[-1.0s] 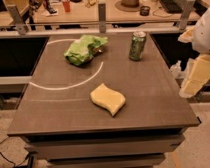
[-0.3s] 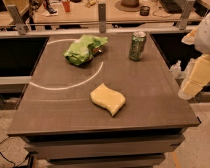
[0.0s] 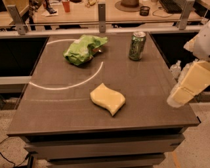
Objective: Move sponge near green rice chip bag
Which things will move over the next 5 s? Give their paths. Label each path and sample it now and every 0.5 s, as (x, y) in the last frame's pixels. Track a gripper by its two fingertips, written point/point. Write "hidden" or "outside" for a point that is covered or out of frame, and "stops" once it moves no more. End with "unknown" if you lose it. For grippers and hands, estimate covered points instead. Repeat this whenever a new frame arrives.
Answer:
robot gripper with yellow fingers: (171, 103)/(185, 47) (143, 120)/(173, 63) (122, 126)/(158, 73) (121, 120)/(155, 74) (120, 113)/(153, 74) (117, 110)/(150, 75) (112, 113)/(144, 77) (103, 115)/(135, 78) (96, 114)/(127, 76) (96, 114)/(124, 78) (98, 115)/(122, 82)

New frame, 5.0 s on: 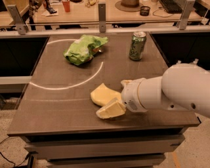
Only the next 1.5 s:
yellow sponge: (108, 99) (105, 98) (102, 92) (99, 82)
robot gripper with yellow fingers: (98, 115)/(122, 82) (100, 109)/(115, 88) (98, 100)/(110, 84) (94, 90)/(106, 76)

